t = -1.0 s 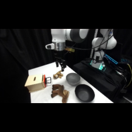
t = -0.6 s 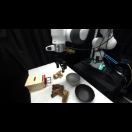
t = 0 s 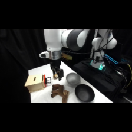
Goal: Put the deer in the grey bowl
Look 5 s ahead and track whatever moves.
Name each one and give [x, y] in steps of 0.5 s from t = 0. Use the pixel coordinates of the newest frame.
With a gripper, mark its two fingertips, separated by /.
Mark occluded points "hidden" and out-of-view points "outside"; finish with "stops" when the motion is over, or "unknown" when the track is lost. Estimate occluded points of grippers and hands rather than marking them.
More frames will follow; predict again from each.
brown plush deer: [60, 92] [60, 92] [60, 92] [60, 93] [60, 93] [60, 92] [60, 92] [60, 90] [62, 85] [66, 79] [70, 78]
gripper: [54, 74]/[60, 80] [52, 81]/[57, 87] [54, 87]/[59, 93] [56, 90]/[62, 97] [57, 90]/[62, 97] [58, 90]/[62, 96] [59, 92]/[60, 94] [58, 90]/[59, 91] [61, 83]/[61, 84] [66, 78]/[66, 78] [69, 77]/[69, 77]

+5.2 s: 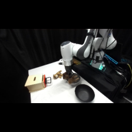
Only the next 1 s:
gripper: [70, 76]/[70, 77] [70, 75]/[72, 78] [69, 73]/[73, 77]

